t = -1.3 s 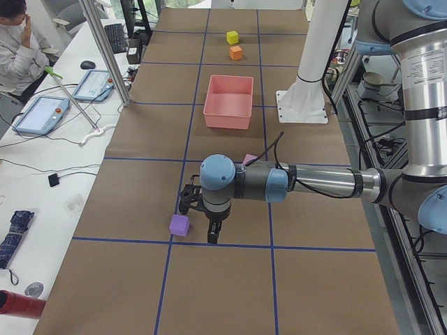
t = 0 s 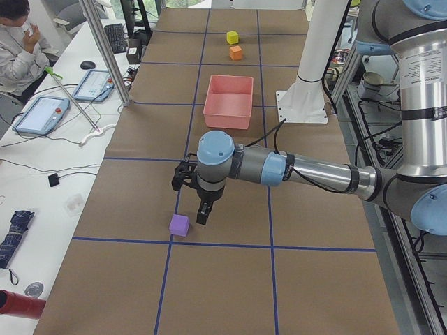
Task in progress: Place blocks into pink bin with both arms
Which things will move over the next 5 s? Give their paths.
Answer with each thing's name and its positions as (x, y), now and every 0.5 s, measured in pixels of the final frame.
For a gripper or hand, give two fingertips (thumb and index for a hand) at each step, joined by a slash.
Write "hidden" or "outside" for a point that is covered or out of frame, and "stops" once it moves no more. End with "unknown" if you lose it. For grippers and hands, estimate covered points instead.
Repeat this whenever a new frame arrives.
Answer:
purple block: (180, 225) (180, 225) (180, 225) (180, 225) (180, 225) (180, 218) (181, 192) (183, 167) (186, 143) (202, 130) (218, 116)
human hand on the left: (27, 31)/(32, 24) (30, 51)/(33, 48) (32, 71)/(34, 71) (34, 91)/(36, 95) (25, 91)/(29, 97) (18, 91)/(23, 99) (19, 93)/(24, 100) stops
robot's left gripper: (202, 220)/(211, 197) (183, 212)/(196, 190) (176, 228)/(188, 206) (175, 233)/(183, 211) (172, 232)/(180, 212) (176, 231)/(184, 212) (176, 228)/(182, 215) (173, 200)/(178, 188) (184, 142)/(187, 131) (208, 103)/(209, 94) (222, 98)/(224, 88)
robot's right gripper: (231, 2)/outside outside outside (223, 0)/outside (223, 0)/outside (223, 1)/outside (223, 1)/outside (223, 1)/outside (223, 1)/outside (223, 2)/outside (222, 7)/(220, 1)

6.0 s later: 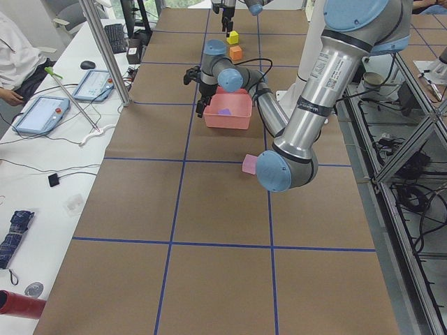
orange block: (236, 53) (236, 53) (236, 53) (236, 53) (232, 54) (226, 55) (224, 61) (228, 76) (232, 91) stops
robot's left gripper: (200, 117)/(208, 106) (200, 117)/(207, 106) (200, 117)/(207, 106) (200, 118)/(207, 106) (199, 118)/(207, 106) (193, 135)/(203, 123) (199, 161)/(211, 148) (203, 163)/(214, 149) (213, 162)/(221, 147) (224, 162)/(230, 147) (235, 167)/(241, 152)
robot's right gripper: (227, 38)/(223, 33) (234, 49)/(230, 43) (238, 53)/(233, 47) (238, 56)/(234, 50) (235, 56)/(233, 52) (226, 58)/(225, 53) (223, 65)/(225, 60) (225, 77)/(228, 71) (220, 68)/(224, 60) (209, 50)/(211, 42) (204, 35)/(205, 28)

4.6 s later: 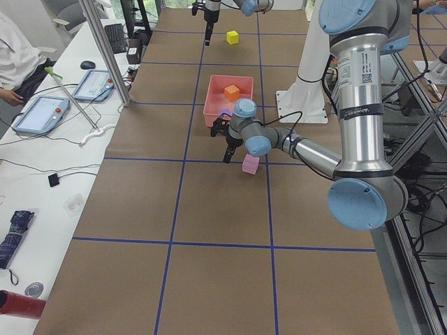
pink block: (251, 164) (251, 164) (251, 164) (250, 156) (249, 149) (243, 125) (236, 103) stops
robot's left gripper: (226, 162)/(233, 148) (237, 166)/(243, 152) (244, 167)/(250, 153) (249, 169)/(255, 156) (250, 163)/(253, 154) (241, 133)/(244, 124) (233, 100)/(235, 92) (230, 89)/(232, 77) stops
robot's right gripper: (207, 47)/(209, 39) (204, 33)/(204, 26) (204, 31)/(204, 24) (205, 32)/(205, 24) (207, 24)/(205, 17) (211, 14)/(208, 8) (220, 13)/(216, 7) (225, 15)/(221, 9) (231, 25)/(226, 19) (233, 33)/(229, 27) (234, 38)/(230, 32)

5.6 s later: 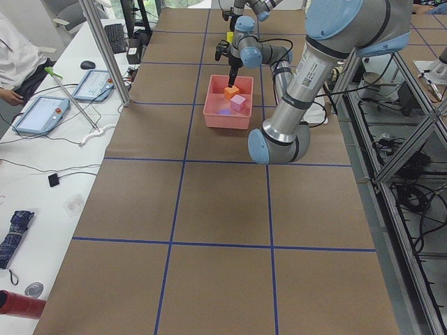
yellow block: (233, 37) (225, 39) (218, 42) (212, 48) (216, 66) (219, 84) (222, 95) (223, 97) (224, 99) stops
robot's left gripper: (230, 88)/(233, 75) (214, 105)/(222, 94) (196, 133)/(208, 121) (183, 168)/(199, 154) (183, 201)/(200, 183) (189, 203)/(205, 183) (191, 202)/(207, 183) (195, 211)/(209, 190) (199, 226)/(209, 202) (205, 241)/(208, 216) (202, 243)/(208, 218)
robot's right gripper: (233, 42)/(231, 38) (228, 44)/(226, 40) (218, 43)/(217, 38) (211, 50)/(213, 46) (218, 68)/(221, 63) (220, 78)/(224, 73) (217, 77)/(224, 69) (204, 60)/(210, 53) (196, 34)/(199, 28) (198, 15)/(197, 8) (209, 2)/outside

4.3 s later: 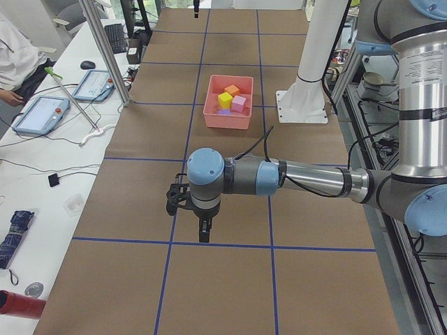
robot's left gripper: (205, 237)/(208, 211) (203, 244)/(208, 219) (200, 241)/(207, 216) (208, 237)/(213, 212) (213, 240)/(218, 214) (215, 241)/(220, 215) stops
robot's right gripper: (196, 20)/(196, 13) (205, 6)/outside outside outside outside outside (224, 2)/outside stops

